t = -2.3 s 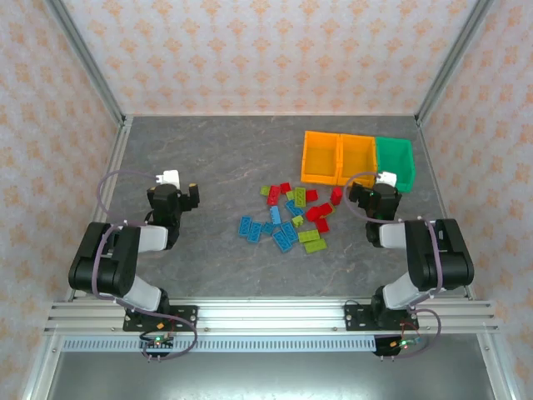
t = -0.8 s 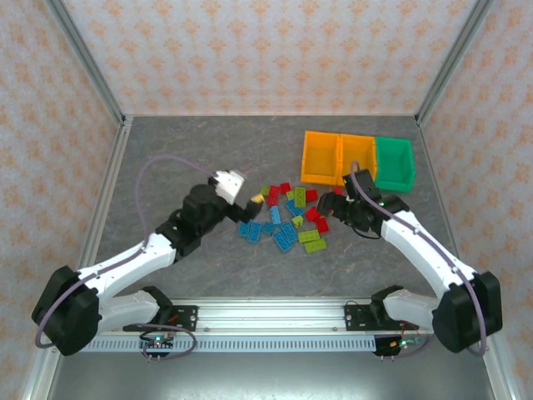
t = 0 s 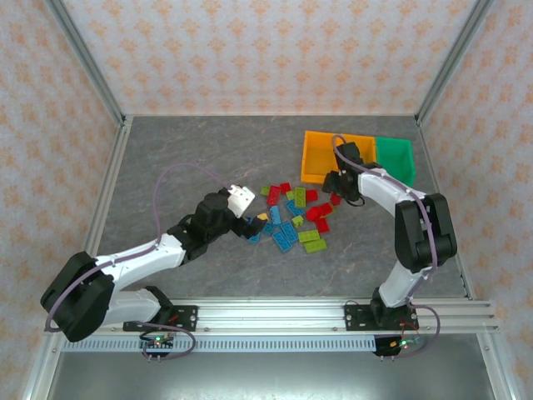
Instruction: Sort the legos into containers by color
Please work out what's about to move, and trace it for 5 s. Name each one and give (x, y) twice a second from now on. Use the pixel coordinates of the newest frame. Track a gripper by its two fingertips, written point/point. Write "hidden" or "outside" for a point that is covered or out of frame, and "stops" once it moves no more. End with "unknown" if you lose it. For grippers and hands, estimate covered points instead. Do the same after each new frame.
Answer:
red lego brick: (336, 198) (353, 186) (369, 174) (386, 162) hidden (386, 159) stops
long blue lego brick: (245, 226) (245, 226) (245, 226) (245, 226) (245, 226) (244, 226) (242, 224) hidden hidden (326, 159) (324, 159)
robot's left gripper: (241, 194)/(264, 214) (240, 194)/(263, 214) (239, 194)/(262, 214) (234, 191)/(259, 209) (232, 185)/(259, 192) (231, 221)/(250, 222) (236, 220)/(244, 220) (274, 177)/(282, 178) (317, 152)/(326, 153) (306, 148)/(319, 150) (243, 183)/(260, 189)
robot's right gripper: (329, 187)/(345, 192) (338, 192)/(344, 194) (397, 152)/(402, 155) (392, 148)/(403, 157) (363, 169)/(379, 181) (315, 205)/(336, 210) (317, 205)/(337, 211) (327, 195)/(345, 205) (343, 195)/(361, 208) (340, 202)/(359, 214) (302, 196)/(323, 200)

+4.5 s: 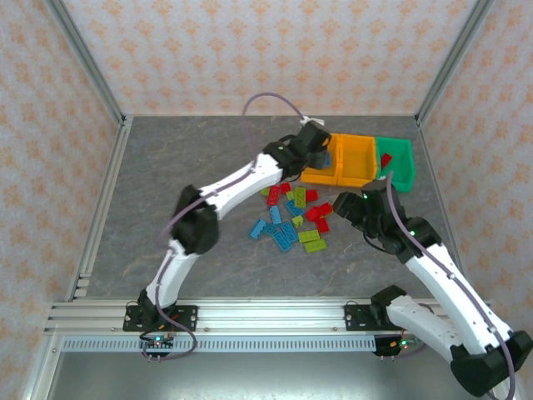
long green lego brick: (300, 197) (300, 198) (300, 198) hidden hidden (356, 158) stops
robot's left gripper: (305, 148)/(318, 150) (242, 184)/(260, 191) (221, 212)/(244, 224) (220, 212)/(244, 225) (218, 212)/(243, 225) (216, 211)/(241, 223) (228, 213)/(250, 229) stops
robot's right gripper: (340, 202)/(359, 214) (301, 196)/(322, 200) (295, 199)/(307, 200) (301, 195)/(309, 196) (355, 153)/(363, 156) (355, 159)/(369, 166) (308, 212)/(328, 216) (305, 207)/(325, 217) (310, 209)/(320, 215) (329, 189)/(336, 194) (400, 150)/(406, 157)

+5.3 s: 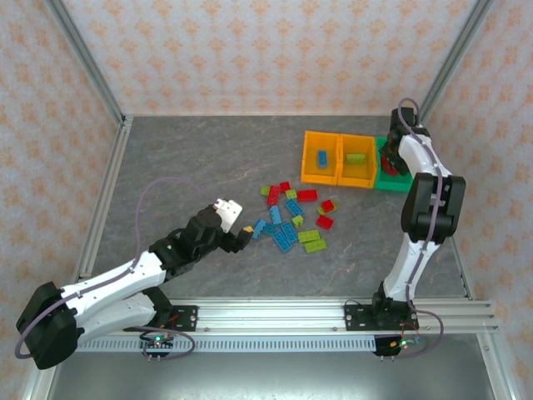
long blue lego brick: (257, 229) hidden hidden hidden (317, 168) stops
long green lego brick: (315, 246) (315, 246) (315, 246) (315, 246) (315, 246) (315, 246) (315, 246) (315, 246) hidden hidden (354, 166)
robot's left gripper: (226, 211)/(249, 227) (228, 208)/(249, 217) (245, 228)/(261, 236) (255, 231)/(260, 234) (309, 177)/(314, 179) (316, 154)/(329, 161) (274, 180)/(289, 189) (231, 221)/(253, 240) stops
robot's right gripper: (391, 155)/(403, 167) (328, 182)/(346, 190) (315, 211)/(334, 216) (316, 211)/(336, 216) (322, 201)/(342, 208) (339, 200)/(361, 209) (328, 219)/(350, 228) (303, 250)/(332, 248) (306, 250)/(325, 246) (312, 225)/(329, 226) (353, 157)/(366, 166)

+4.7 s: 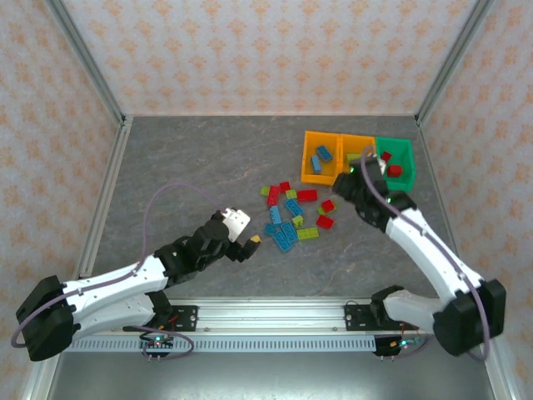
long blue lego brick: (293, 208) (293, 208) (293, 208) hidden hidden hidden hidden (325, 158) stops
robot's left gripper: (233, 217)/(256, 236) (232, 217)/(255, 236) (222, 212)/(247, 229) (222, 213)/(247, 230) (223, 214)/(248, 231) (223, 215)/(248, 232) (223, 215)/(248, 232) (225, 214)/(250, 232) (229, 216)/(252, 235) stops
robot's right gripper: (341, 183)/(357, 190) (349, 150)/(368, 164) (308, 174)/(332, 180) (287, 212)/(309, 208) (290, 210)/(297, 209) (320, 166)/(327, 168) (318, 145)/(334, 149) (333, 185)/(353, 195) (322, 204)/(342, 213) (321, 200)/(336, 208) (331, 204)/(338, 208)

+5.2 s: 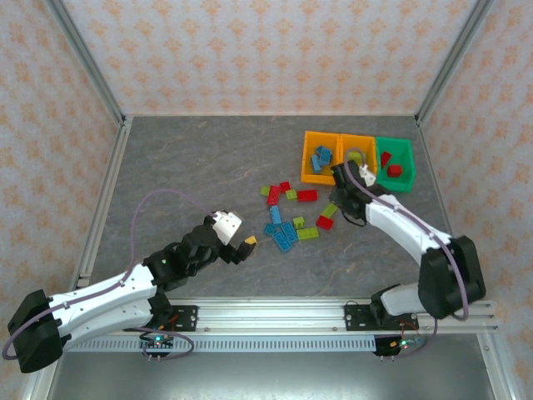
long blue lego brick: (275, 215) (275, 215) (275, 215) (275, 215) hidden hidden hidden (320, 162) (316, 156) (312, 152) (312, 152)
robot's left gripper: (229, 217)/(252, 236) (229, 217)/(252, 237) (227, 217)/(251, 235) (226, 212)/(255, 220) (258, 215)/(278, 212) (267, 215)/(278, 213) (288, 194)/(295, 193) (310, 144)/(317, 144) (299, 145)/(311, 147) (249, 204)/(265, 214) (232, 227)/(249, 245)
robot's right gripper: (340, 194)/(347, 200) (400, 156)/(405, 163) (386, 156)/(398, 172) (320, 198)/(340, 205) (308, 220)/(330, 225) (313, 220)/(335, 226) (321, 212)/(343, 220) (344, 207)/(366, 219) (342, 211)/(364, 223) (318, 215)/(341, 225) (317, 224)/(334, 230)

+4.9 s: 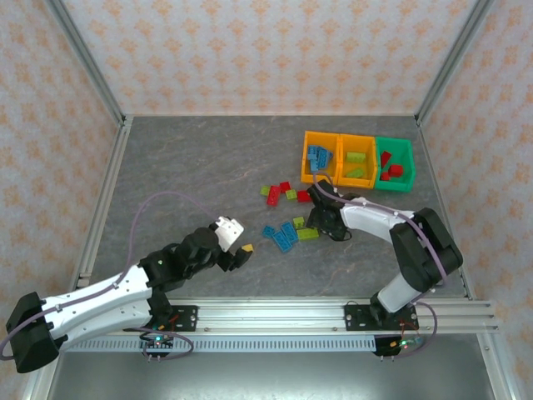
long green lego brick: hidden hidden (330, 209) (330, 209) (330, 209) hidden hidden (354, 164) stops
robot's right gripper: (315, 224)/(334, 230) (323, 216)/(335, 221) (383, 172)/(391, 182) (383, 149)/(400, 167) (322, 194)/(346, 205) (323, 212)/(338, 217) (338, 207)/(346, 211) (359, 153)/(367, 158) (347, 160)/(365, 170) (296, 219)/(317, 218) (294, 221)/(310, 219)

